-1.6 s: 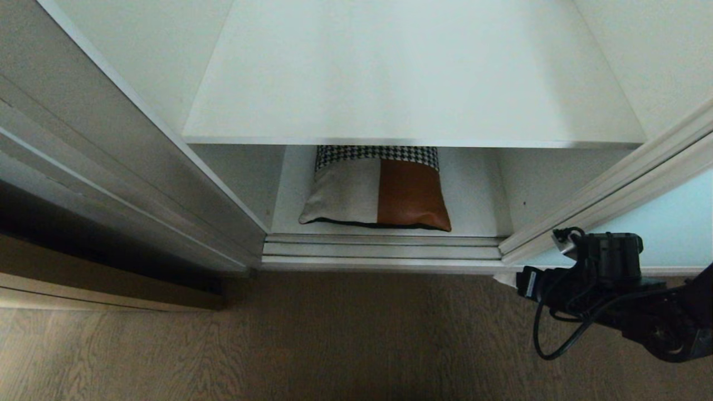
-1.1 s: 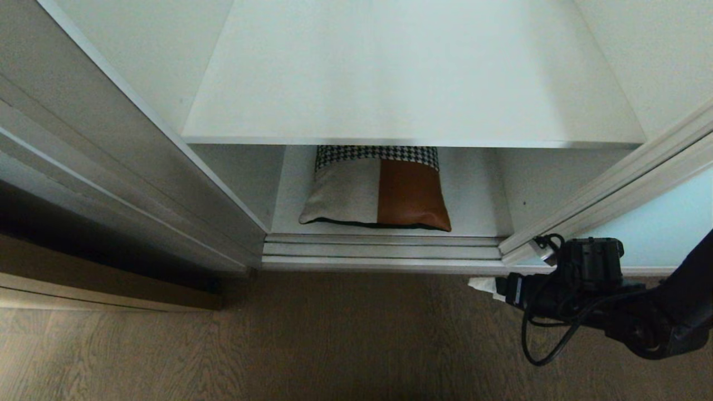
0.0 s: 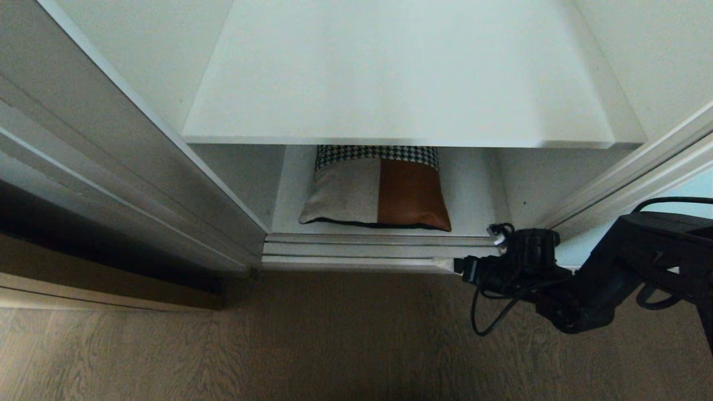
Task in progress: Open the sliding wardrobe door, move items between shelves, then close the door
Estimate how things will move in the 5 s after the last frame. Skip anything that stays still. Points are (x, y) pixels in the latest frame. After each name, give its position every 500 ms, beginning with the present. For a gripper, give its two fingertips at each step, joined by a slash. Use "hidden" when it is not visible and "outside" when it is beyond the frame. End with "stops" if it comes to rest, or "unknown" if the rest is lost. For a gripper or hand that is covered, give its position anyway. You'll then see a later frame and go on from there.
robot's right gripper: (433, 259)/(457, 269) (430, 242)/(450, 250) (443, 248)/(444, 249) (461, 246)/(462, 246) (457, 233)/(473, 241) (442, 226)/(464, 236) (427, 222)/(450, 232) (422, 225)/(445, 234) (425, 216)/(447, 226) (433, 213)/(455, 224) (432, 211)/(454, 222)

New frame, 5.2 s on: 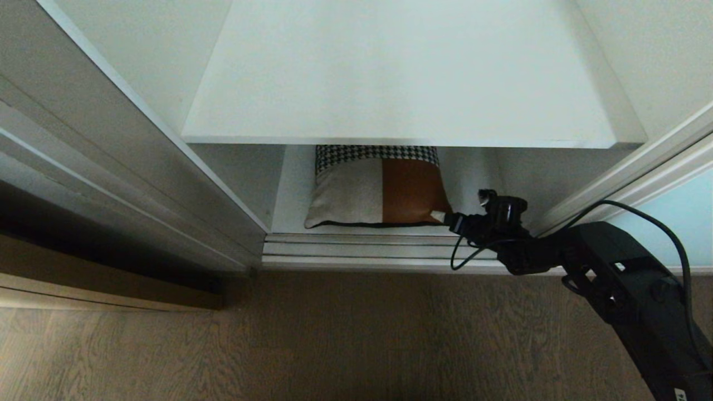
patchwork cushion: (379, 175) (379, 175) (378, 175) (376, 175) (373, 174) (373, 174) (382, 181) (393, 189) (402, 195) (403, 198) (406, 204)
robot's right gripper: (432, 210)/(454, 221) (430, 206)/(452, 216) (425, 207)/(447, 217) (420, 214)/(443, 223) (424, 219)/(434, 223) (429, 220)/(431, 220) (439, 230)/(440, 231) (455, 240)/(457, 241) (470, 240)/(472, 241) (469, 249)/(471, 249) (458, 262)/(460, 263)

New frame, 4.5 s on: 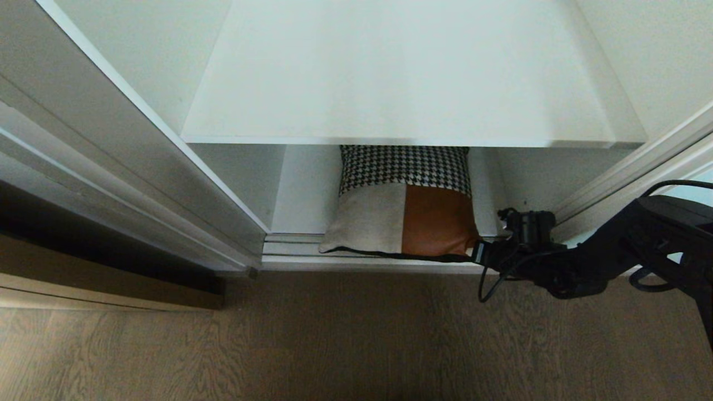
patchwork cushion: (403, 198) (406, 204) (409, 210) (411, 215) (412, 215) (413, 215) stops
robot's left gripper: outside outside outside outside outside outside (211, 387)/(212, 387) (263, 369)/(264, 369) (290, 352)/(291, 352) (294, 333)/(295, 333) (290, 320)/(301, 321)
robot's right gripper: (467, 248)/(470, 249) (457, 263)/(460, 264) (460, 270)/(462, 271) (477, 275)/(479, 276) (479, 275)/(482, 276) (480, 276)/(482, 277) (478, 277)/(481, 278) (477, 275)/(480, 276) (478, 276)/(481, 277) (483, 278)/(486, 279) (487, 277)/(490, 278)

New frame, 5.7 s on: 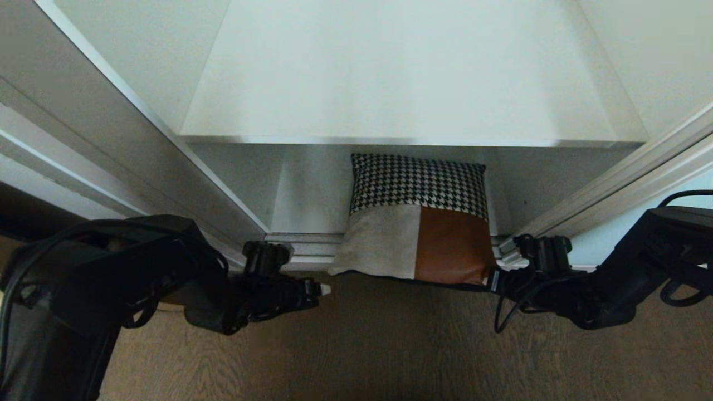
robot's left gripper: (300, 293)/(328, 288) (317, 276)/(347, 263) (327, 269)/(357, 256) (337, 263)/(368, 251) (342, 264)/(373, 251) (344, 266)/(375, 254) (343, 268)/(374, 255) (351, 264)/(365, 258) (357, 261)/(357, 261) (355, 251)/(355, 251) (356, 247)/(356, 247)
robot's right gripper: (485, 281)/(488, 282) (486, 281)/(489, 282) (489, 280)/(491, 281) (489, 281)/(492, 282) (488, 281)/(490, 282) (488, 281)/(491, 282) (488, 281)/(490, 282) (488, 280)/(490, 282) (488, 280)/(490, 281) (493, 269)/(495, 270) (502, 263)/(505, 265)

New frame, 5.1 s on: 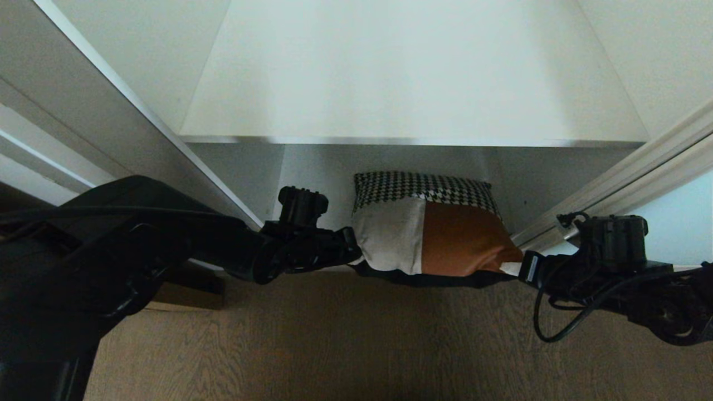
patchwork cushion: (427, 226) (432, 238) (437, 254) (440, 280) (455, 301) (460, 311) (463, 312) (461, 301) (456, 299) (452, 299) (449, 302)
robot's left gripper: (359, 247)/(359, 247) (360, 241)/(360, 241) (360, 244)/(361, 244) (357, 246)/(358, 246) (364, 263)/(364, 263) (363, 279)/(364, 279) (358, 271)/(359, 271) (348, 266)/(349, 266) (334, 259)/(335, 259) (341, 256)/(342, 256) (349, 261)/(349, 261)
robot's right gripper: (503, 264)/(505, 266) (508, 269)/(510, 271) (524, 275)/(527, 277) (542, 295)/(544, 296) (576, 319)/(578, 321) (606, 344)/(608, 345) (611, 337)/(613, 338) (614, 312)/(616, 314) (600, 311)/(603, 313) (589, 313)/(592, 314) (573, 308)/(576, 309)

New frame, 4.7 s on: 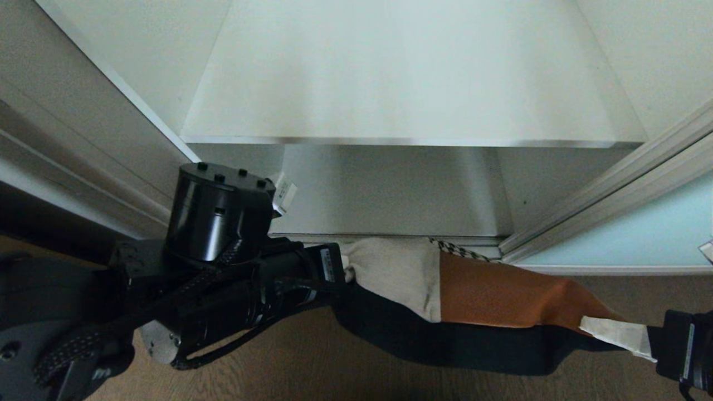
robot's left gripper: (344, 260)/(345, 260) (348, 261)/(349, 261) (349, 261)/(350, 261) (350, 259)/(351, 259) (348, 258)/(349, 257) (348, 257)/(349, 257) (350, 252)/(351, 252) stops
robot's right gripper: (583, 313)/(586, 315) (572, 307)/(575, 309) (573, 308)/(576, 309) (573, 307)/(576, 309) (571, 309)/(574, 310) stops

